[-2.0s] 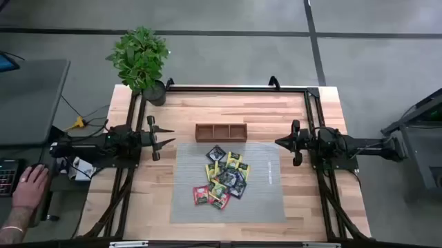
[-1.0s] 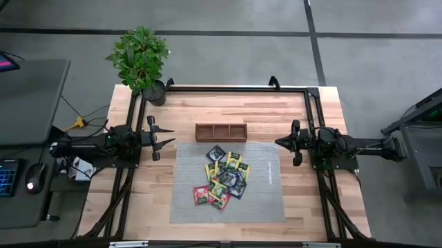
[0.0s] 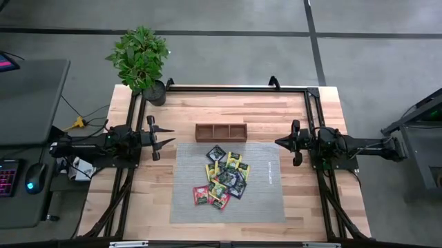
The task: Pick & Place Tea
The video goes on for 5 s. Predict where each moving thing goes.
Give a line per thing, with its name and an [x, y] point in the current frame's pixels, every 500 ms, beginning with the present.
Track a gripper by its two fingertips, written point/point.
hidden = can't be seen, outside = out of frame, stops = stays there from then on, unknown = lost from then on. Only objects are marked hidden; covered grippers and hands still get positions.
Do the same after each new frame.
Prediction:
robot's left gripper: [175, 132]/[176, 139] [174, 128]/[175, 135] [174, 128]/[175, 135] [173, 126]/[175, 132] [173, 126]/[175, 132] [175, 129]/[177, 134] [176, 130]/[177, 135] [179, 140]/[179, 145] [184, 145]/[184, 151] [187, 149]/[187, 155] [187, 150]/[187, 155]
robot's right gripper: [274, 142]/[274, 141] [274, 142]/[274, 141] [274, 142]/[274, 141] [274, 140]/[274, 140] [275, 138]/[275, 137] [274, 138]/[274, 138] [251, 155]/[251, 155] [237, 167]/[237, 167] [239, 167]/[239, 167] [232, 173]/[234, 170] [228, 171]/[229, 163]

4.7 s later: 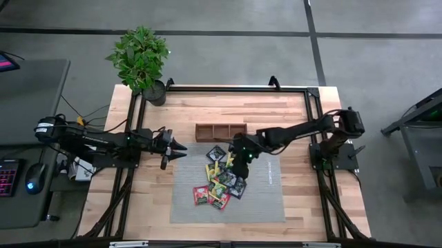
black tea packet: [228, 178] [228, 178] [228, 178] [227, 178] [227, 178] [224, 172] [222, 152] [231, 138] [238, 128] stops
robot's right gripper: [230, 170]/[232, 163] [228, 175]/[229, 167] [227, 178]/[228, 170] [227, 179]/[228, 171] [227, 173]/[227, 172] [223, 169]/[223, 169] [224, 148]/[224, 148] [232, 134]/[232, 134] [243, 124]/[243, 124] [242, 119]/[242, 119] [240, 122]/[240, 122]

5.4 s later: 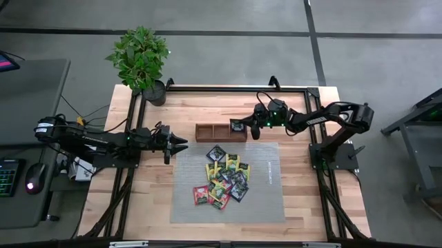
robot's left gripper: [188, 142]/[188, 147] [188, 142]/[188, 147] [188, 142]/[188, 146] [187, 143]/[188, 148] [187, 149]/[187, 154] [187, 150]/[187, 155] [187, 150]/[187, 155] [187, 150]/[187, 155] [194, 149]/[192, 155] [212, 173]/[212, 177] [235, 192]/[235, 192]
robot's right gripper: [240, 121]/[240, 121] [238, 119]/[240, 115] [245, 139]/[246, 134] [253, 172]/[254, 167] [245, 190]/[248, 185] [241, 192]/[247, 187] [242, 196]/[247, 191] [240, 194]/[245, 190] [238, 192]/[241, 188] [254, 175]/[256, 168] [267, 170]/[269, 163]

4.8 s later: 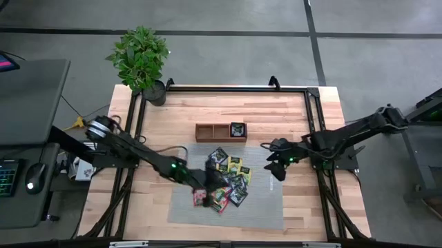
black tea packet: [238, 196] [238, 196] [238, 196] [238, 196] [238, 195] [238, 195] [238, 195] [238, 195] [238, 195] [239, 196] [241, 185]
robot's left gripper: [229, 186]/[229, 186] [239, 198]/[239, 198] [234, 199]/[234, 199] [233, 200]/[233, 200] [232, 196]/[232, 196] [233, 196]/[233, 196] [233, 197]/[233, 197] [233, 197]/[233, 197] [233, 197]/[233, 197] [230, 193]/[230, 193] [216, 174]/[216, 174]
robot's right gripper: [264, 168]/[266, 161] [269, 175]/[270, 167] [268, 176]/[269, 168] [267, 176]/[269, 168] [258, 191]/[260, 185] [246, 195]/[250, 189] [243, 197]/[247, 191] [246, 195]/[247, 193] [247, 195]/[247, 195] [248, 195]/[248, 195] [250, 188]/[250, 188]

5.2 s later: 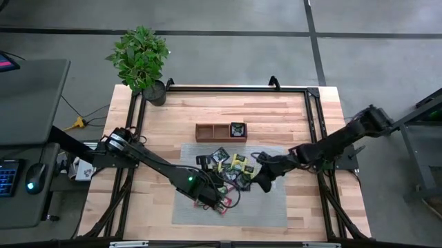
black tea packet: [242, 180] [248, 154] [244, 140] [238, 129] stops
robot's left gripper: [214, 172]/[214, 172] [208, 166]/[208, 167] [212, 169]/[212, 169] [213, 168]/[213, 168] [213, 167]/[213, 167] [213, 166]/[213, 166] [213, 167]/[213, 167] [214, 168]/[214, 168] [227, 178]/[227, 178] [244, 189]/[244, 189] [241, 190]/[241, 190]
robot's right gripper: [251, 181]/[251, 181] [258, 152]/[258, 152] [251, 129]/[251, 129] [243, 122]/[243, 122] [244, 123]/[244, 123] [244, 124]/[244, 124] [244, 124]/[244, 124] [249, 129]/[249, 125] [255, 150]/[256, 147] [257, 168]/[258, 165] [255, 172]/[257, 168]

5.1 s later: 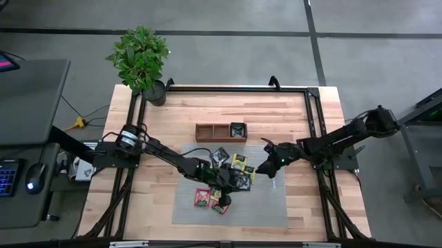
robot's right gripper: [255, 172]/[257, 168] [254, 174]/[257, 170] [251, 178]/[253, 172] [250, 178]/[252, 172] [247, 180]/[249, 175] [246, 181]/[247, 176] [244, 178]/[246, 173] [243, 179]/[246, 175] [241, 181]/[244, 177] stops

